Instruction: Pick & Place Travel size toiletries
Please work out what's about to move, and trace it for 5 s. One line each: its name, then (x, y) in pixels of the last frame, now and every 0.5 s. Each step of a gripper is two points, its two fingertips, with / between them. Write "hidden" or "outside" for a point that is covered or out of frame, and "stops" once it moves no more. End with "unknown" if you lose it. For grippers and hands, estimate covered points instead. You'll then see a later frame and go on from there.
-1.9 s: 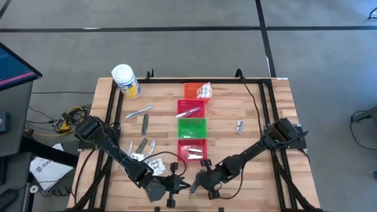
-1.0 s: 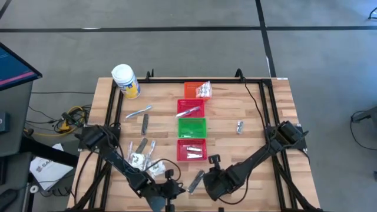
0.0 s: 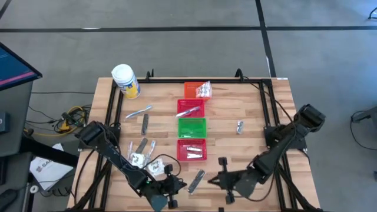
wrapped dark comb: (196, 181) (196, 181) (191, 179) (186, 177) (180, 175) (180, 174) (180, 172) (180, 172) (183, 176) (188, 180) (191, 182)
robot's left gripper: (187, 184)/(187, 184) (196, 189)/(196, 189) (189, 192)/(189, 192) (186, 187)/(186, 187) (170, 180)/(170, 180) (181, 172)/(181, 172) (184, 171)/(184, 171) (183, 170)/(183, 170) (186, 176)/(186, 176) (193, 181)/(193, 181) (196, 183)/(196, 183)

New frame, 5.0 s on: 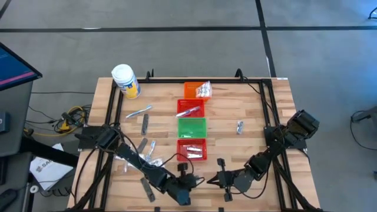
robot's left gripper: (196, 183)/(196, 183) (193, 180)/(193, 180) (197, 181)/(197, 181) (197, 187)/(197, 187) (186, 188)/(186, 188) (184, 190)/(184, 190) (184, 188)/(184, 188) (184, 188)/(184, 188) stops
robot's right gripper: (207, 183)/(207, 183) (207, 183)/(207, 183) (208, 183)/(208, 183) (208, 183)/(208, 183) (206, 190)/(205, 187) (205, 189)/(204, 181) (205, 188)/(205, 180) (206, 189)/(205, 182) (205, 187)/(204, 180) (205, 186)/(204, 180) (203, 185)/(203, 176)

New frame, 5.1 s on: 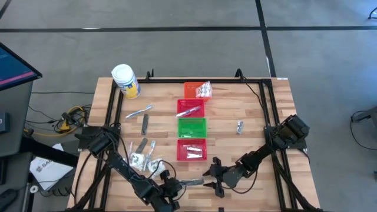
wrapped dark comb: (191, 183) (191, 183) (191, 183) (192, 183) (193, 184) (193, 187) (194, 188) (195, 189) (196, 187) (198, 177) (194, 144)
robot's left gripper: (181, 188)/(181, 188) (181, 187)/(181, 187) (181, 187)/(181, 187) (181, 186)/(181, 186) (182, 186)/(182, 186) (182, 186)/(182, 186) (182, 186)/(182, 186) (182, 186)/(182, 186) (181, 186)/(181, 186) (181, 181)/(181, 181) (178, 168)/(178, 168)
robot's right gripper: (203, 185)/(203, 175) (203, 184)/(204, 176) (203, 185)/(204, 177) (203, 185)/(204, 177) (201, 186)/(203, 179) (198, 197)/(198, 189) (198, 193)/(198, 189) (198, 191)/(198, 190) (202, 187)/(202, 187) (204, 176)/(204, 176) (199, 141)/(199, 141)

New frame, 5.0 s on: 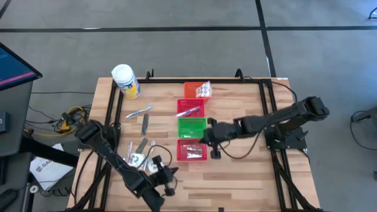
wrapped dark comb: (194, 144) (194, 129) (191, 125) (189, 123) (191, 124) stops
robot's left gripper: (178, 168)/(178, 168) (160, 164)/(160, 164) (156, 162)/(156, 162) (154, 166)/(154, 166) (154, 166)/(154, 166) (155, 166)/(155, 166) (155, 166)/(155, 166) (155, 166)/(155, 166) (155, 166)/(155, 166) (155, 166)/(155, 166) (159, 161)/(159, 161)
robot's right gripper: (199, 141)/(199, 141) (199, 129)/(199, 129) (192, 121)/(192, 121) (194, 122)/(194, 122) (196, 124)/(196, 124) (197, 125)/(197, 124) (197, 125)/(197, 124) (197, 125)/(197, 124) (194, 127)/(194, 126) (188, 132)/(188, 132) (189, 142)/(189, 141)

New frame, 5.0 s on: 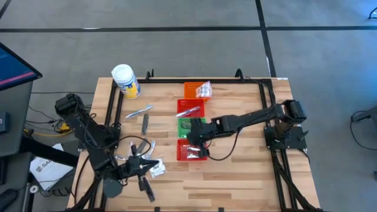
robot's left gripper: (159, 161)/(159, 161) (167, 156)/(167, 156) (167, 146)/(167, 146) (161, 139)/(161, 139) (151, 134)/(151, 134) (144, 124)/(144, 124) (143, 126)/(143, 126) (148, 131)/(148, 131) (163, 142)/(163, 142) (170, 157)/(170, 157) (172, 168)/(172, 168)
robot's right gripper: (189, 142)/(189, 141) (197, 153)/(196, 152) (207, 165)/(207, 164) (216, 179)/(216, 179) (221, 190)/(221, 188) (221, 211)/(221, 211) outside stops

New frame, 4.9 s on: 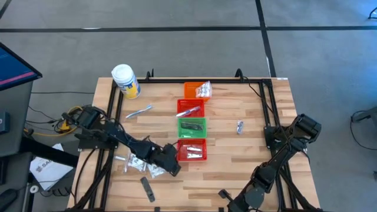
wrapped dark comb: hidden hidden (174, 165) (178, 168) (181, 167) (183, 165) (184, 166) (182, 170) (182, 176) (181, 181) (181, 184)
robot's left gripper: (173, 166)/(173, 166) (168, 181)/(168, 181) (167, 183)/(167, 183) (176, 183)/(176, 183) (171, 165)/(171, 165) (172, 166)/(172, 166) (186, 179)/(186, 179) (181, 172)/(181, 172) (189, 177)/(189, 177) (183, 188)/(183, 188) (170, 189)/(170, 189)

